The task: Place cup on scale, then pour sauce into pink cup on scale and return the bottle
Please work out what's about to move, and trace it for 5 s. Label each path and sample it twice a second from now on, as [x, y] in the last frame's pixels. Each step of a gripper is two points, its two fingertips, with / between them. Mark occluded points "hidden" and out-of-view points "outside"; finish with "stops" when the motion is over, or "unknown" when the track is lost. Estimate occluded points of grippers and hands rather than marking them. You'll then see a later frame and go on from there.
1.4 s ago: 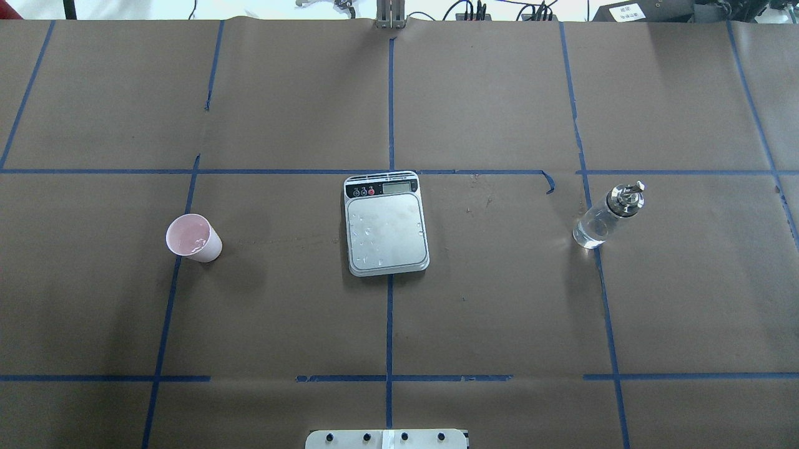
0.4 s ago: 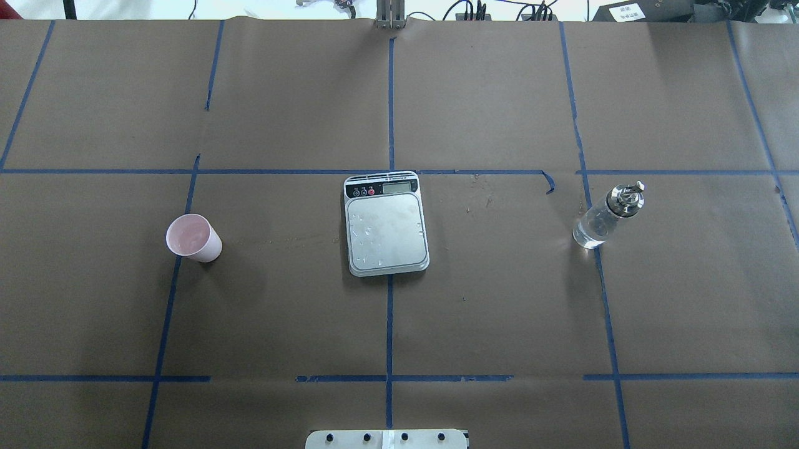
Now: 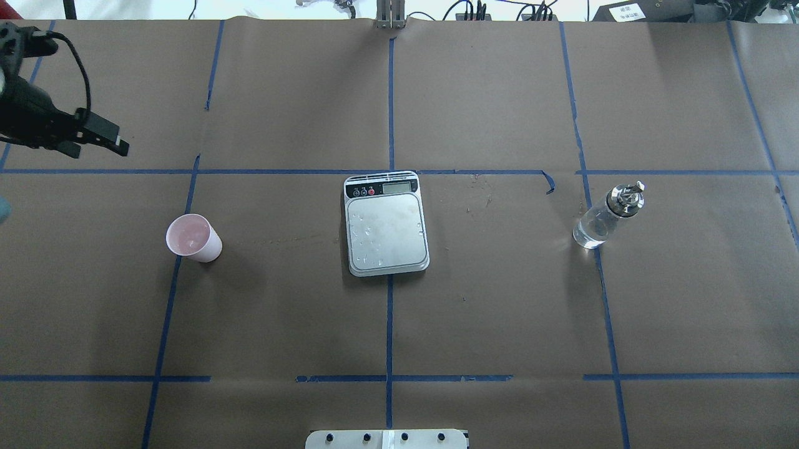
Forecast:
pink cup: [195, 238] [195, 238] [195, 238] [195, 238] [197, 240] [201, 226] [266, 218] [343, 213] [382, 212] stops
robot's left gripper: [77, 151]/[121, 150] [143, 208]/[190, 199] [144, 230]/[192, 221] [149, 246]/[196, 238] [171, 249]/[189, 246] [184, 235]/[186, 235] [247, 198]/[249, 198] [338, 215]/[340, 214] [366, 221]/[368, 220] [368, 225]/[375, 222] [337, 214]/[379, 193]

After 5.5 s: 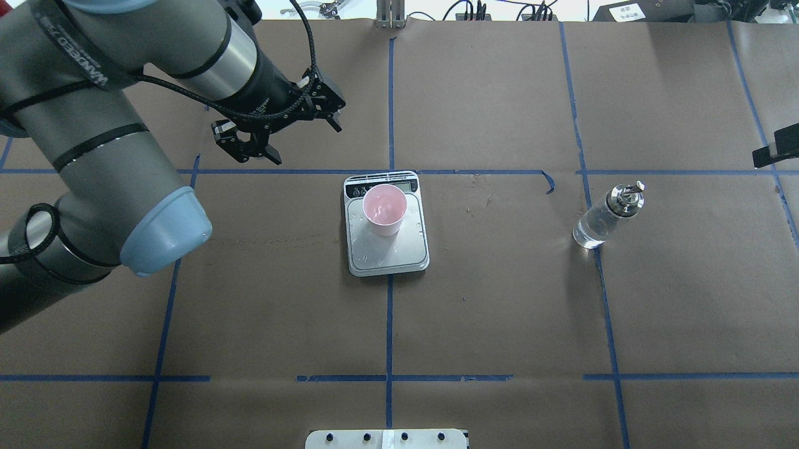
clear bottle with metal spout: [607, 217] [607, 217] [607, 217] [607, 217] [607, 217] [607, 217] [607, 217] [607, 217] [605, 212] [597, 193] [590, 174]
robot's left gripper: [278, 158]/[333, 129] [193, 132]/[249, 112] [112, 116]/[169, 111] [37, 95]/[95, 103] [27, 93]/[85, 103] [29, 93]/[87, 103] stops
robot's right gripper: [752, 163]/outside [662, 215]/[718, 225] [627, 229]/[682, 233] [598, 226]/[649, 226] [592, 224]/[642, 223] [581, 222]/[630, 221] [571, 222]/[619, 221] [573, 219]/[621, 218] [578, 211]/[625, 211] [584, 198]/[617, 198] [564, 174]/[599, 170]

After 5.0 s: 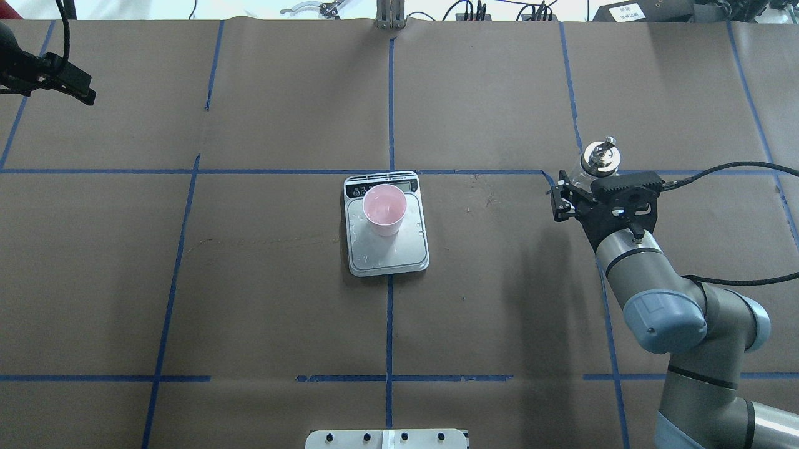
clear bottle with metal spout: [589, 173] [544, 143] [536, 149] [525, 150] [513, 149] [498, 150] [481, 152] [480, 143] [478, 141] [475, 161] [467, 171]
robot's left gripper: [33, 91]/[91, 100] [20, 88]/[78, 98] [10, 84]/[68, 95] outside/[23, 80] outside stops
robot's right gripper: [562, 172]/[597, 168] [511, 148]/[547, 141] [516, 149]/[551, 132] [496, 155]/[522, 131] [500, 148]/[511, 121] [495, 154]/[498, 129] [482, 149]/[478, 126] [487, 137]/[471, 116] [484, 135]/[470, 114] [478, 156]/[478, 134] [464, 168]/[478, 147]

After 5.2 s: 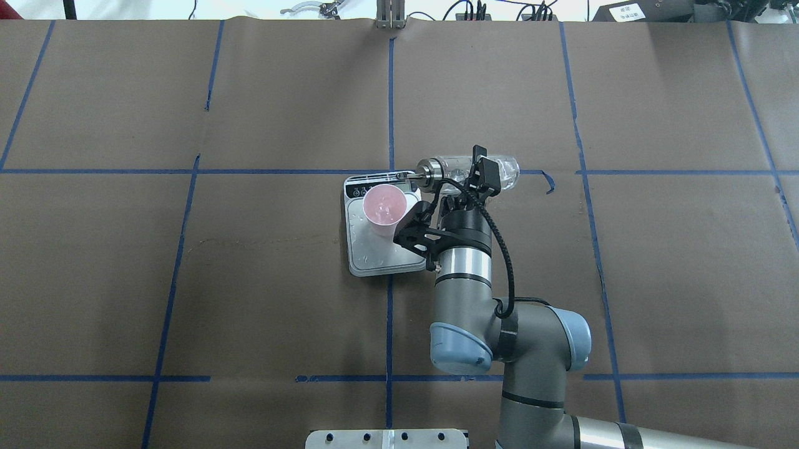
clear bottle with metal spout: [464, 175] [492, 171] [552, 166] [619, 185] [624, 193] [619, 204] [613, 208] [611, 210] stops
robot's right gripper: [460, 169]/[479, 149] [471, 167]/[504, 153] [531, 161]/[565, 157] [596, 179]/[629, 178] [601, 182]/[635, 182] [594, 195]/[627, 194] [589, 198]/[622, 197] [586, 200]/[618, 199] [584, 201]/[621, 200] [579, 214]/[625, 212] [597, 251]/[646, 246]

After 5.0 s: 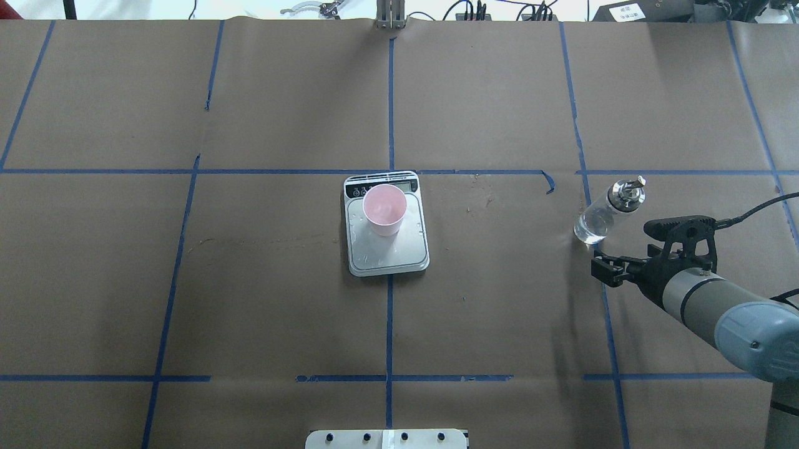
robot's right gripper: [598, 253]/[647, 248] [648, 257]/[702, 248] [724, 217]/[771, 209] outside outside outside outside outside outside outside outside

